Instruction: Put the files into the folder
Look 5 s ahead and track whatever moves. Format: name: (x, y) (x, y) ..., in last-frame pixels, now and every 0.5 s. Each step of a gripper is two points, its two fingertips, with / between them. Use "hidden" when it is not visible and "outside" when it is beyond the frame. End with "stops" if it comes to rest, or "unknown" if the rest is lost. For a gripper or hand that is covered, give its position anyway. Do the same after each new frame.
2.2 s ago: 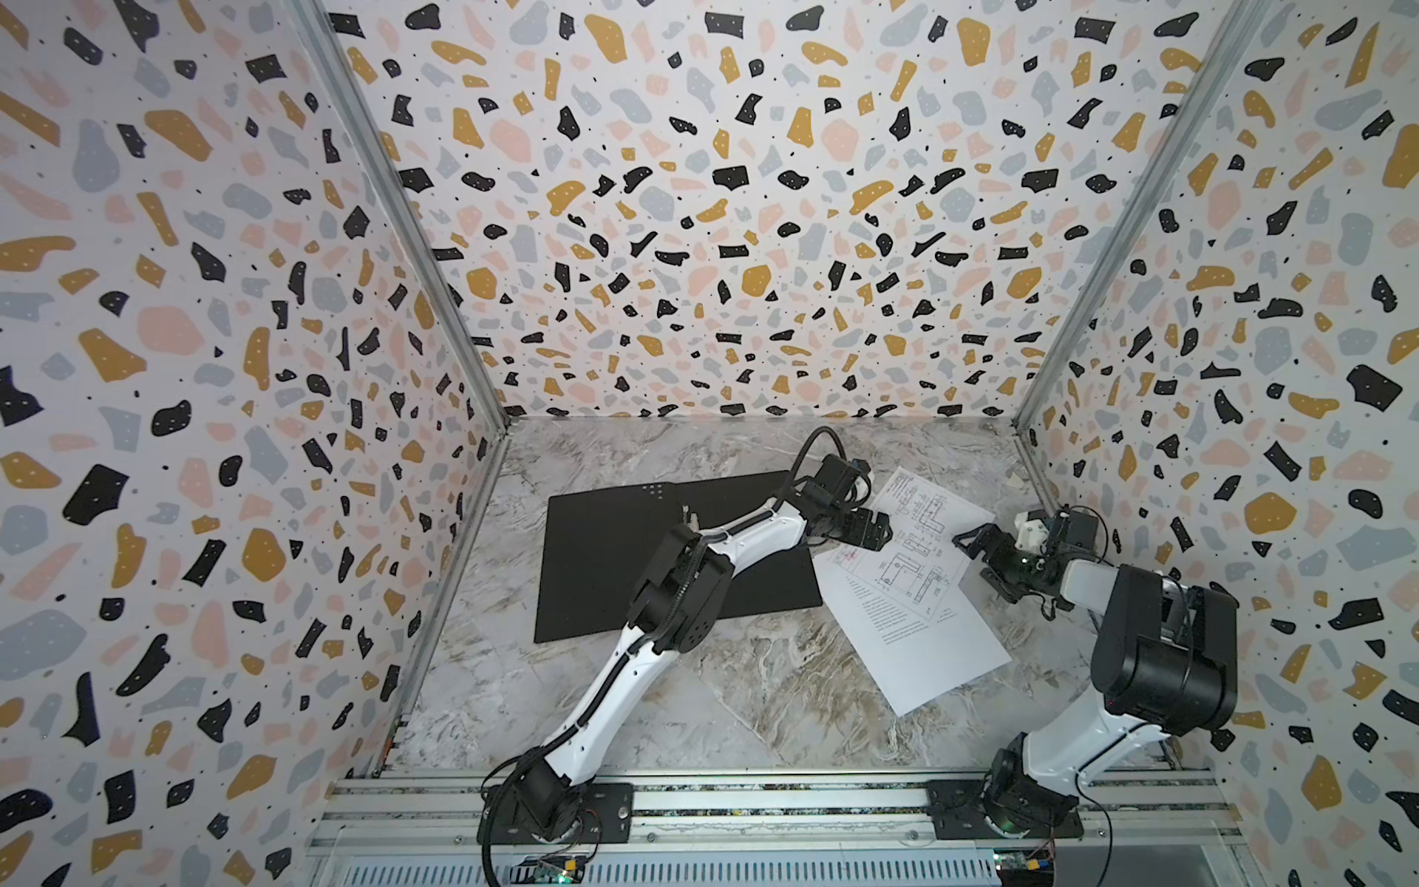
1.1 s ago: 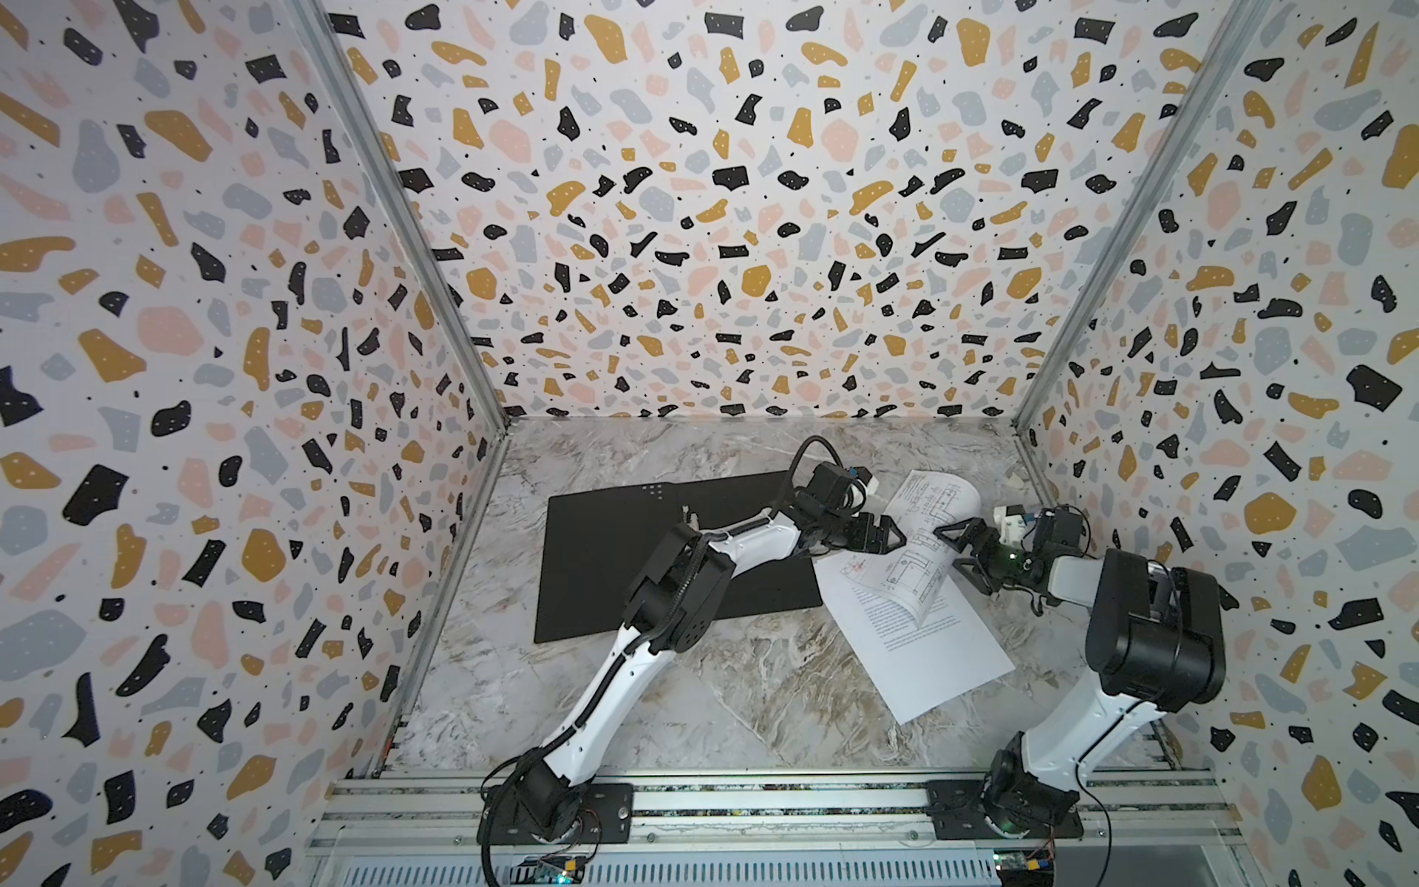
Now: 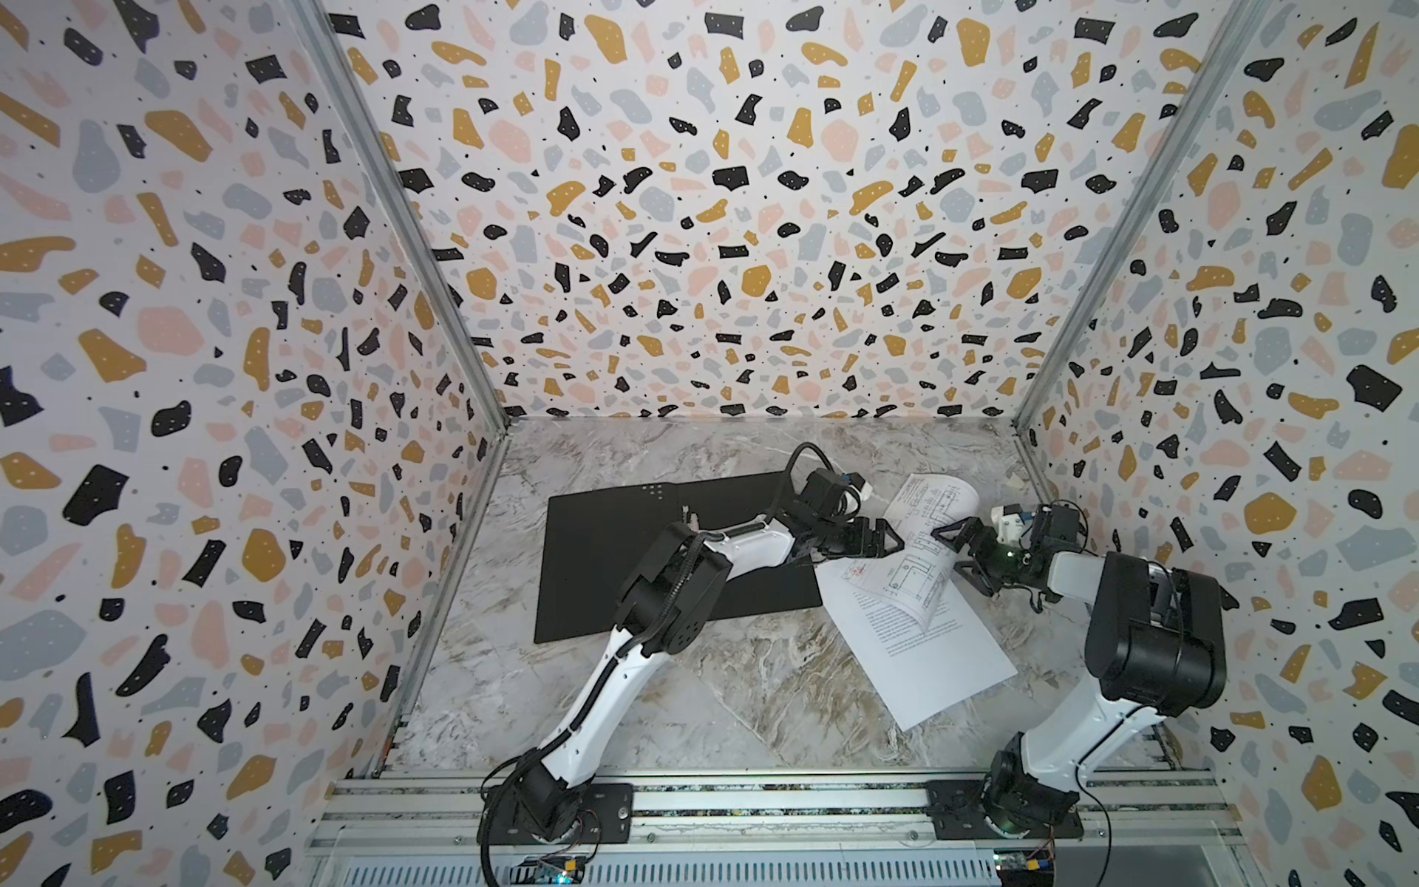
white sheet with technical drawings: (914, 546) (907, 544) (902, 543) (901, 544) (899, 547) (897, 547) (895, 546) (891, 546) (884, 546) (876, 546) (872, 546)
robot's left gripper: (871, 548)/(905, 546) (869, 547)/(903, 544) (861, 516)/(900, 517) (841, 512)/(880, 515) (856, 525)/(894, 528) (865, 539)/(899, 535) (874, 535)/(904, 525) (872, 541)/(900, 528) (864, 540)/(892, 526) (845, 543)/(878, 534) (833, 536)/(869, 530)
robot's right gripper: (938, 532)/(958, 562) (940, 532)/(964, 563) (949, 532)/(975, 562) (944, 524)/(971, 554) (934, 521)/(960, 549) (926, 523)/(945, 552) (923, 521)/(937, 551) stops

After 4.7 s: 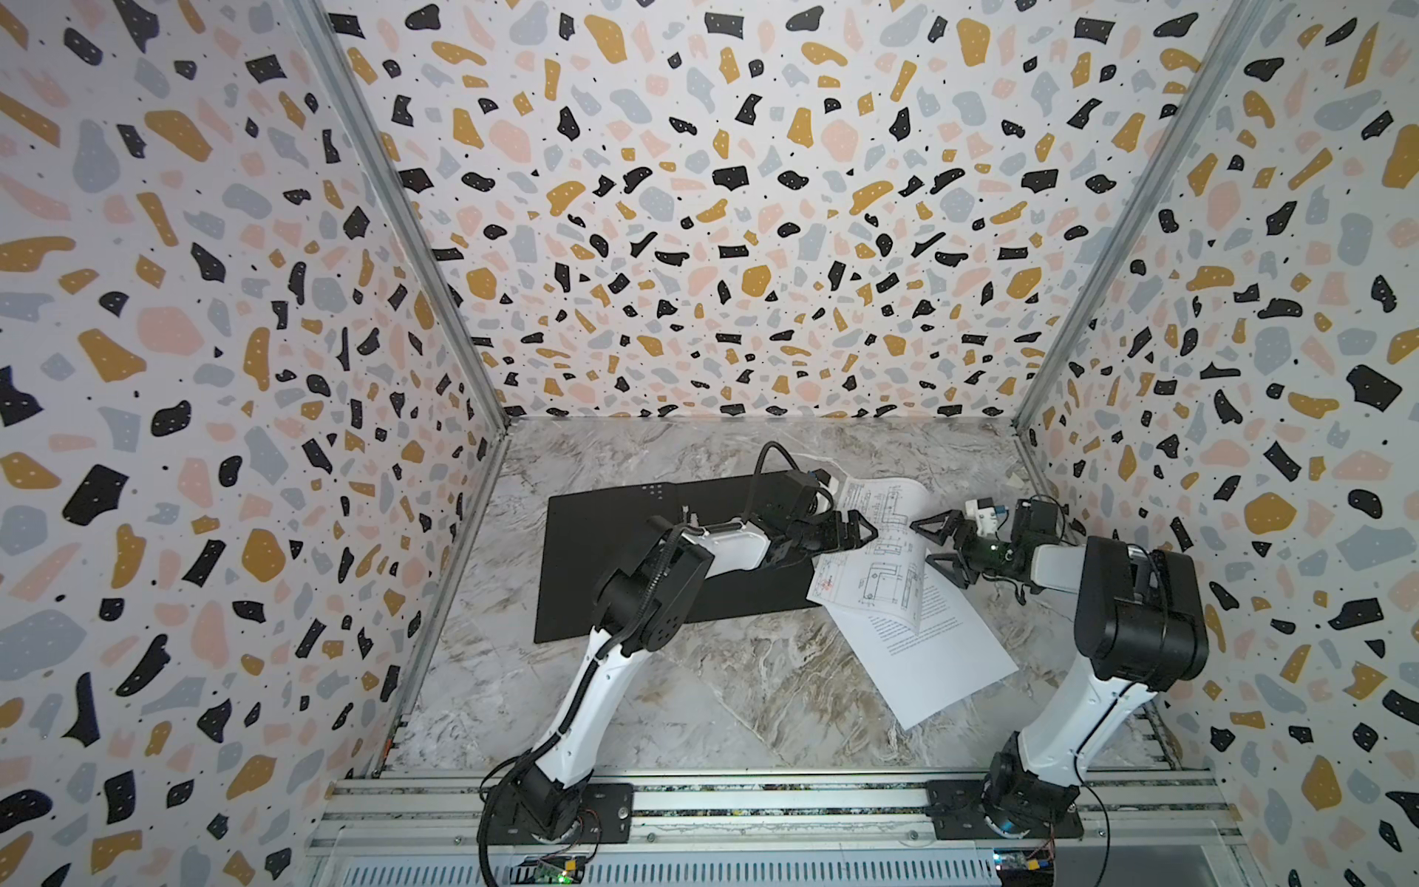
robot's left gripper: (842, 541)/(875, 533) (825, 534)/(862, 529) (801, 528)/(840, 524) (799, 539)/(838, 536) (812, 548)/(850, 547) (815, 561)/(851, 555) (815, 567)/(849, 557) (816, 560)/(849, 549) (797, 563)/(836, 555) (806, 567)/(846, 563) (816, 572)/(855, 567)
robot's right gripper: (915, 526)/(929, 556) (912, 526)/(929, 556) (910, 526)/(929, 554) (906, 527)/(927, 554) (902, 527)/(924, 554) (898, 526)/(920, 554) (888, 531)/(907, 559) (887, 532)/(908, 559) (902, 527)/(930, 551) (899, 544)/(928, 569) (896, 545)/(924, 568)

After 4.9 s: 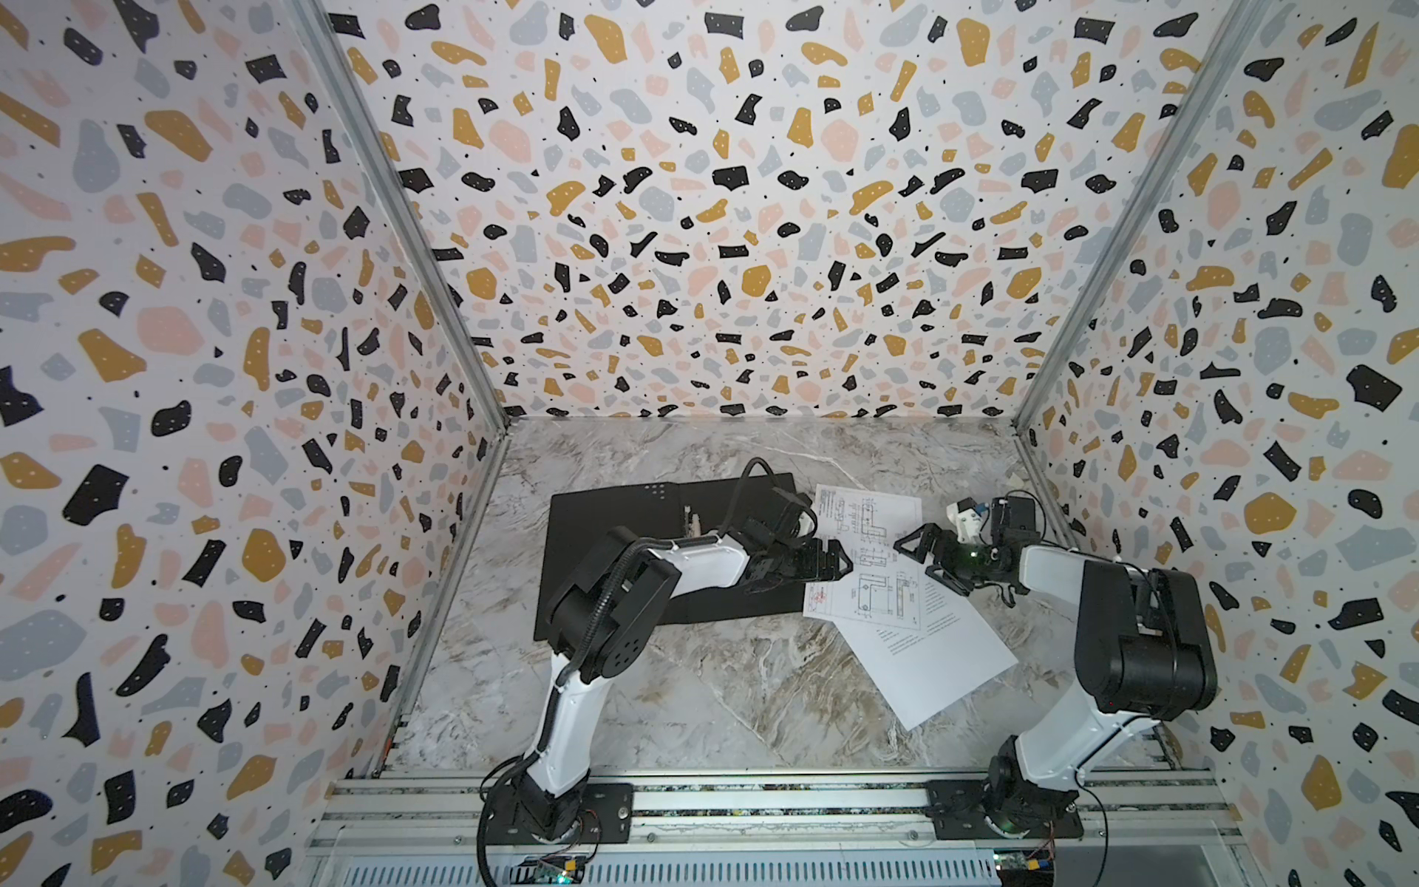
white sheet with technical drawings: (865, 554) (864, 554) (862, 554) (862, 554) (862, 554) (862, 554) (862, 554) (862, 554) (862, 554) (862, 548) (798, 541)
robot's left gripper: (814, 571)/(853, 567) (821, 572)/(858, 564) (808, 570)/(846, 562) (789, 591)/(828, 580) (797, 617)/(833, 600) (802, 619)/(832, 600) (809, 614)/(834, 593) (813, 608)/(834, 590) (824, 596)/(831, 590) (816, 584)/(816, 584) (760, 584)/(760, 584)
robot's right gripper: (896, 545)/(925, 568) (890, 545)/(916, 569) (876, 545)/(902, 568) (872, 545)/(898, 567) (872, 544)/(898, 567) (872, 544)/(899, 567) (872, 545)/(899, 567) (872, 545)/(899, 567) (872, 545)/(899, 567) (874, 543)/(901, 566) (856, 536)/(884, 557)

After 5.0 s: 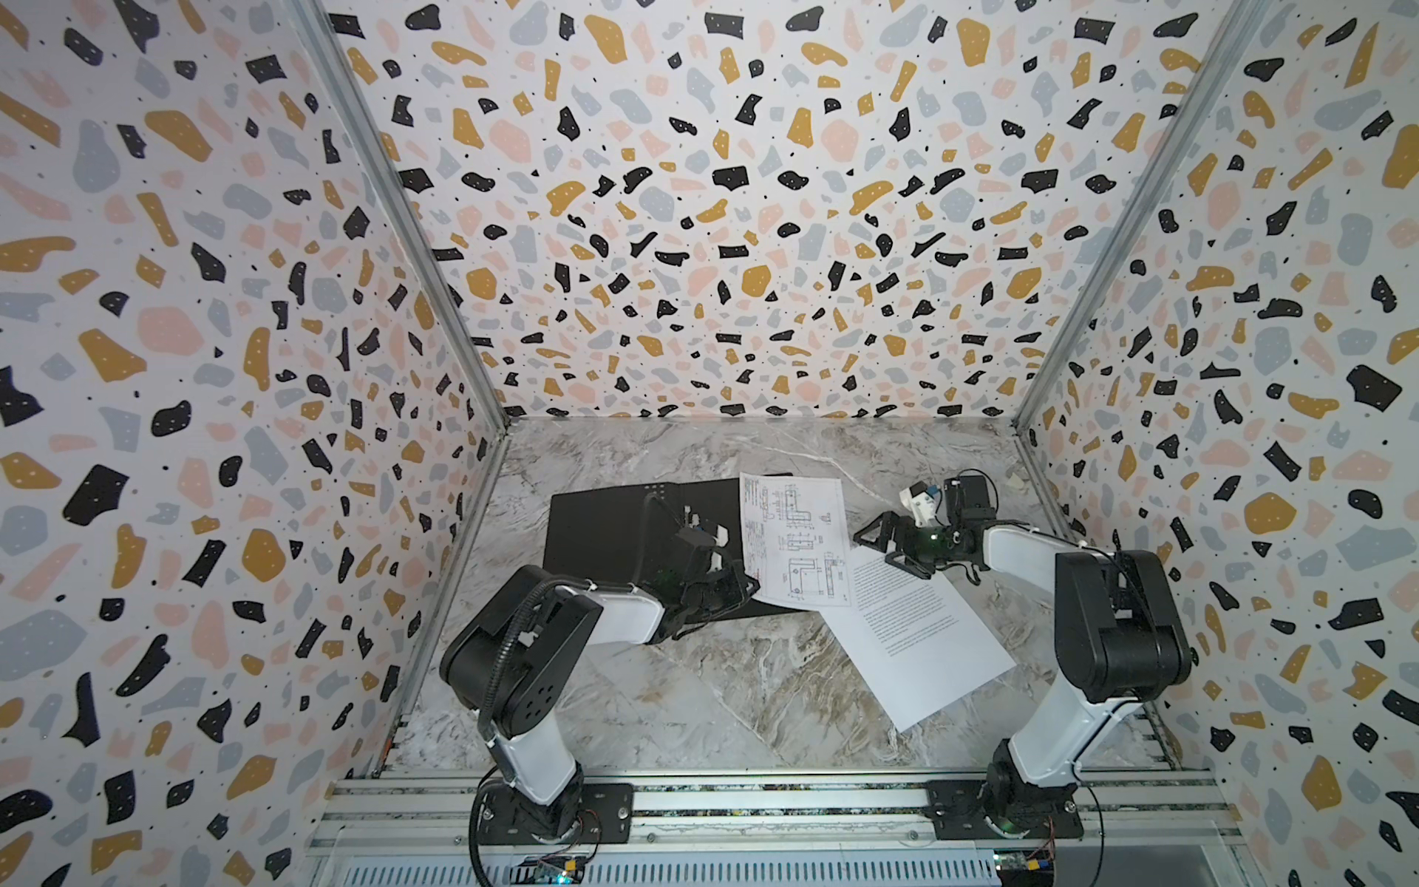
white sheet with technical drawings: (798, 541) (772, 546) (765, 548) (758, 545) (753, 543) (752, 543) (752, 543) (753, 542) (759, 539) stops
robot's left gripper: (760, 584)/(760, 584) (733, 595)/(733, 595) (724, 600)/(724, 600) (718, 599)/(718, 599) (715, 597)/(715, 597) (705, 603)/(722, 591) (694, 594)/(721, 575) (707, 595)/(726, 585) (723, 583)/(728, 581) (732, 586)/(734, 585) (715, 583)/(744, 572)
robot's right gripper: (856, 536)/(884, 557) (831, 530)/(860, 548) (811, 515)/(839, 531) (826, 516)/(856, 533) (836, 519)/(866, 535) (833, 521)/(864, 537) (807, 503)/(837, 517) stops

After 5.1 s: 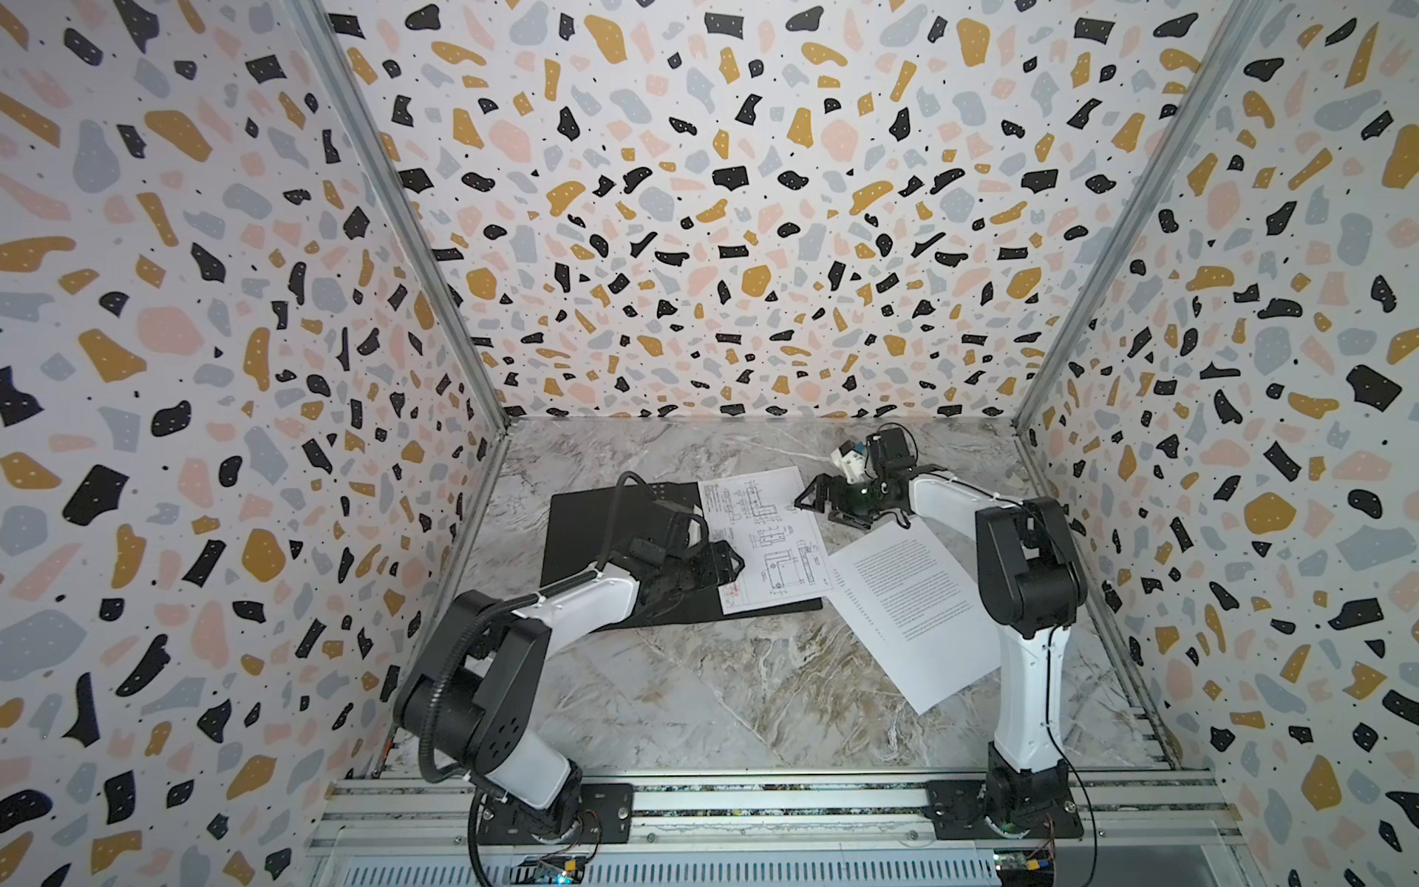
robot's left gripper: (712, 574)/(743, 562) (665, 575)/(701, 557) (656, 575)/(693, 557) (655, 575)/(692, 557) (656, 580)/(692, 561) (656, 580)/(693, 562) (657, 581)/(694, 562) (658, 583)/(694, 565) (672, 572)/(712, 555) (751, 552)/(793, 542) (836, 569)/(881, 559)
robot's right gripper: (796, 502)/(826, 515) (787, 503)/(817, 516) (780, 509)/(808, 522) (778, 517)/(806, 532) (777, 517)/(805, 532) (777, 517)/(805, 532) (775, 513)/(803, 528) (774, 514)/(802, 529) (779, 511)/(808, 526) (885, 508)/(921, 528) (972, 551)/(1009, 584)

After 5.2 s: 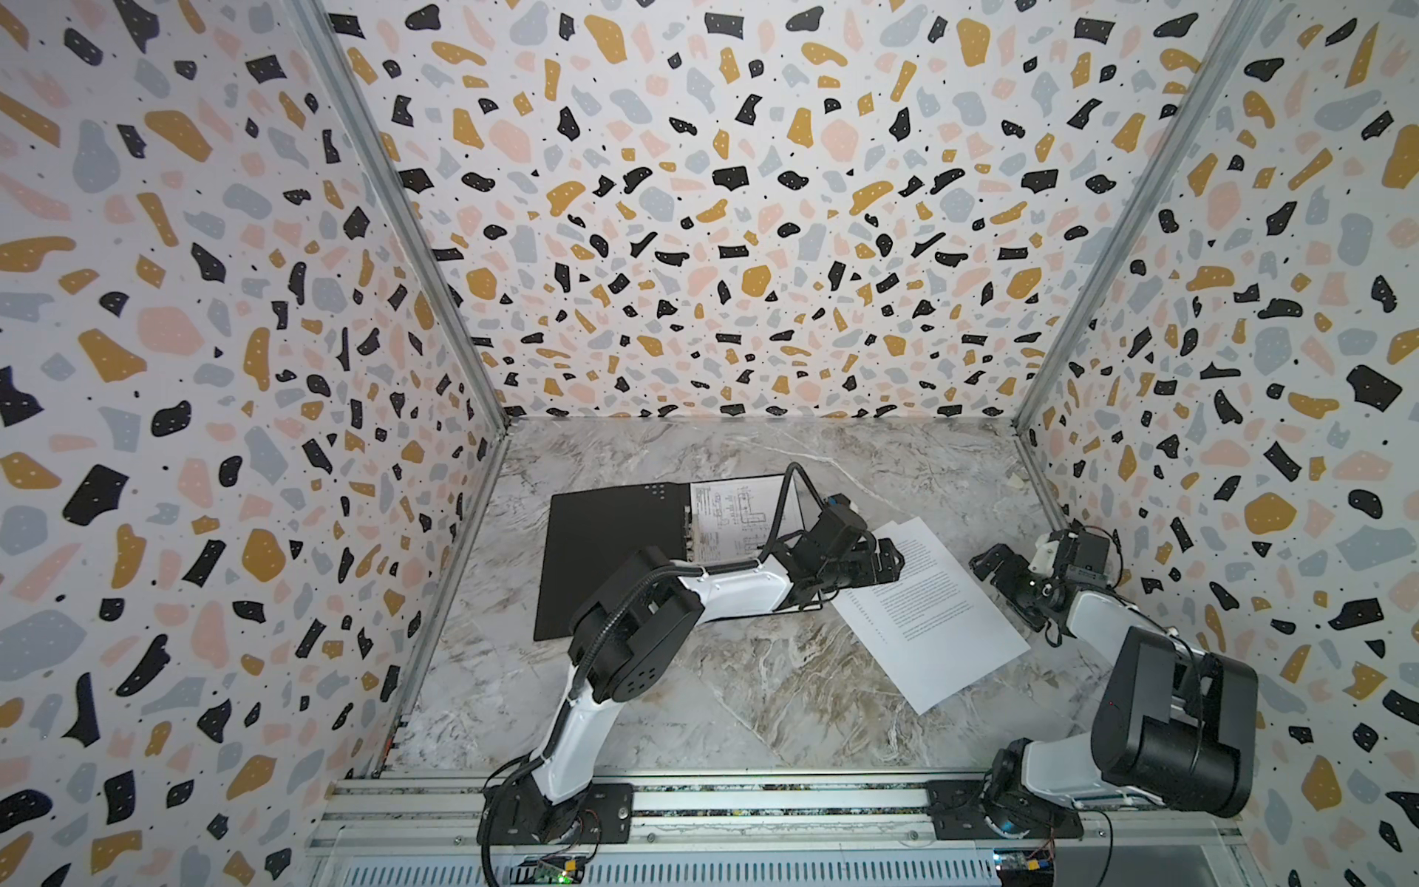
robot's left gripper: (857, 568)/(902, 557) (853, 584)/(899, 575) (873, 569)/(918, 563) (878, 551)/(919, 546) (881, 557)/(920, 547) (887, 558)/(924, 544) (895, 548)/(929, 531) (897, 545)/(928, 526) (895, 544)/(925, 521) (887, 551)/(916, 528) (879, 559)/(909, 535)
robot's right gripper: (976, 558)/(1012, 593) (970, 568)/(1005, 603) (968, 583)/(1002, 620) (960, 595)/(991, 635) (958, 594)/(988, 633) (954, 593)/(983, 632) (951, 594)/(979, 633) (950, 593)/(978, 631) (949, 591)/(977, 628) stops

